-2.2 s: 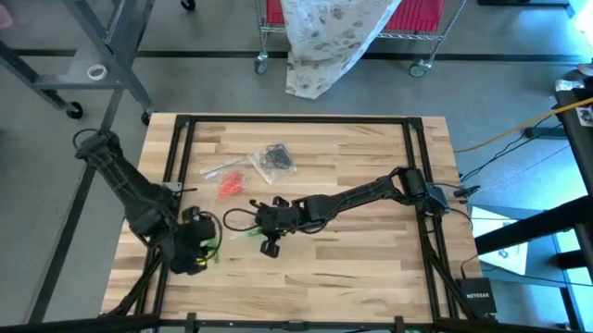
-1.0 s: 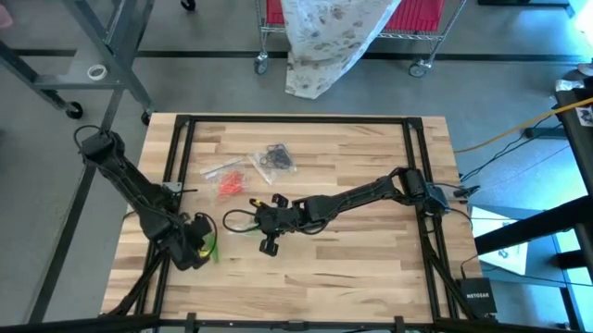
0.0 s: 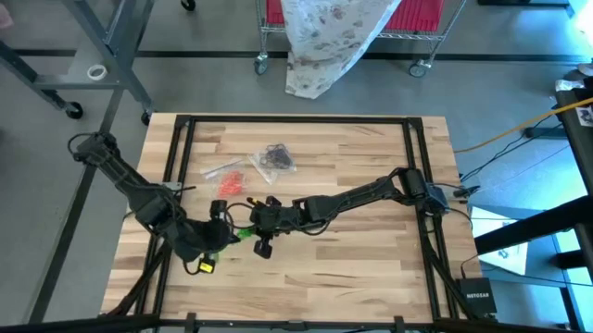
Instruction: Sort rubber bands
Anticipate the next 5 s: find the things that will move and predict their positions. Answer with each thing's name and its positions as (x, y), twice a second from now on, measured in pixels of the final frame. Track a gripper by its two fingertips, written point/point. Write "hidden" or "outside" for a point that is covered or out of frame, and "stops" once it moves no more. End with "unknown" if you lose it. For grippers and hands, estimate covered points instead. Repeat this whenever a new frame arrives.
robot's left gripper: (240, 239)/(240, 240) (239, 234)/(239, 234) (240, 235)/(240, 235) (245, 226)/(243, 232) (241, 228)/(240, 238) (246, 222)/(247, 228) stops

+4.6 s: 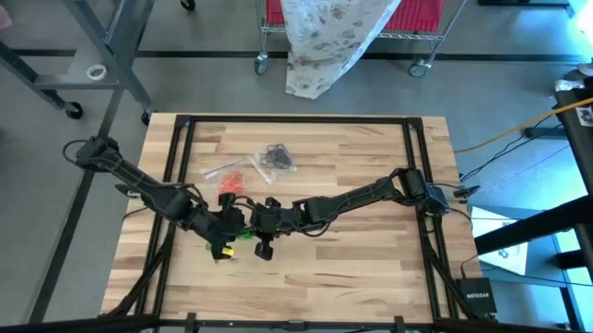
robot's left gripper: (246, 226)/(246, 232) (248, 227)/(248, 233) (248, 222)/(248, 228) (243, 224)/(243, 230) (241, 222)/(241, 228) (242, 226)/(242, 232) (208, 234)/(209, 240) (199, 238)/(205, 245) (202, 239)/(208, 245) (206, 241)/(211, 245) (209, 242)/(209, 242)

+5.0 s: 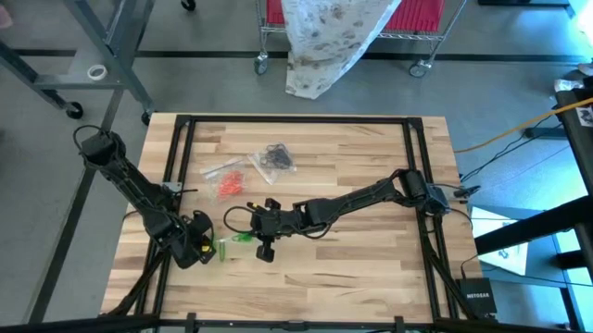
green rubber band: (211, 243) (212, 244) (213, 244) (214, 244) (216, 248) (217, 251) (221, 270) (239, 255) (248, 243) stops
robot's left gripper: (209, 242)/(209, 242) (210, 245)/(210, 245) (215, 257)/(215, 257) (209, 239)/(212, 242) (212, 239)/(216, 242) (216, 243)/(216, 244) (222, 269)/(222, 269) (240, 255)/(240, 255) (250, 242)/(250, 243) (248, 237)/(248, 237) (244, 240)/(244, 240)

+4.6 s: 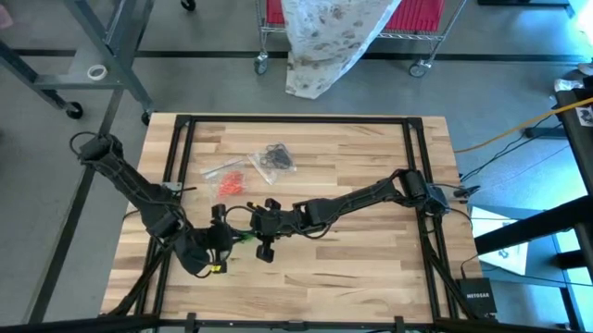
green rubber band: hidden hidden hidden (221, 252) hidden hidden hidden hidden hidden (236, 225) (242, 230)
robot's left gripper: (247, 237)/(247, 237) (245, 239)/(245, 240) (239, 235)/(239, 244) (210, 241)/(213, 248) (213, 244)/(218, 251) (220, 248)/(226, 253) (219, 248)/(222, 251) (211, 268)/(211, 269) (216, 256)/(216, 256) (235, 221)/(235, 222) (243, 229)/(243, 229)

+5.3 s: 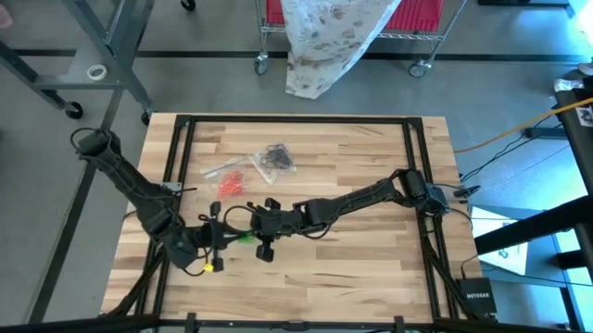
clear bag of green rubber bands: (244, 236) (244, 236) (243, 236) (242, 235) (241, 235) (240, 235) (240, 236) (239, 244) (241, 248) stops
green rubber band: (246, 239) (246, 239) (246, 238) (245, 237) (245, 237) (244, 238) (243, 238) (240, 246) (241, 250) stops
green rubber band: (247, 240) (247, 239) (247, 238) (246, 238) (246, 238) (245, 239) (244, 239) (241, 246) (242, 250) stops
green rubber band: (247, 236) (248, 237) (247, 237) (246, 236) (246, 236) (245, 237) (244, 238) (241, 244) (242, 249) stops
robot's left gripper: (247, 234)/(247, 234) (246, 232)/(246, 232) (243, 233)/(242, 244) (247, 231)/(247, 241) (217, 241)/(217, 251) (222, 234)/(223, 243) (227, 241)/(227, 243) (223, 246)/(223, 246) (230, 247)/(230, 247) stops
robot's right gripper: (249, 233)/(249, 233) (250, 233)/(250, 233) (250, 233)/(250, 233) (249, 232)/(249, 232) (249, 232)/(249, 232) (249, 232)/(249, 232) (249, 232)/(249, 232) (250, 232)/(250, 228) (232, 236)/(232, 228) (232, 241)/(232, 234) (233, 243)/(232, 237)

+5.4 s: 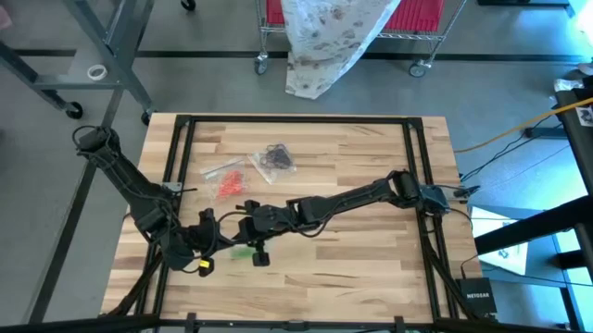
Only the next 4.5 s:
clear bag of green rubber bands: (244, 250) (241, 255) (243, 255) (243, 255) (247, 255) (256, 257) (265, 259) (264, 260) stops
green rubber band: (243, 253) (241, 263) (243, 262) (243, 261) (247, 262) (255, 265) (263, 269) (261, 270) (258, 269) (257, 268)
green rubber band: (244, 253) (242, 263) (244, 262) (244, 261) (248, 262) (256, 265) (264, 269) (262, 270) (259, 269) (258, 268)
green rubber band: (244, 253) (242, 262) (244, 261) (244, 260) (248, 261) (256, 264) (264, 268) (262, 269) (259, 268) (258, 267)
robot's left gripper: (234, 244)/(234, 244) (234, 243)/(234, 244) (236, 233)/(237, 239) (235, 233)/(236, 239) (236, 232)/(237, 238) (240, 232)/(240, 232) (237, 222)/(237, 222) (242, 234)/(243, 239) stops
robot's right gripper: (233, 241)/(233, 240) (239, 241)/(239, 240) (239, 241)/(239, 241) (240, 241)/(240, 240) (240, 241)/(240, 240) (241, 238)/(241, 238) (255, 239)/(255, 239) (249, 239)/(249, 239) stops

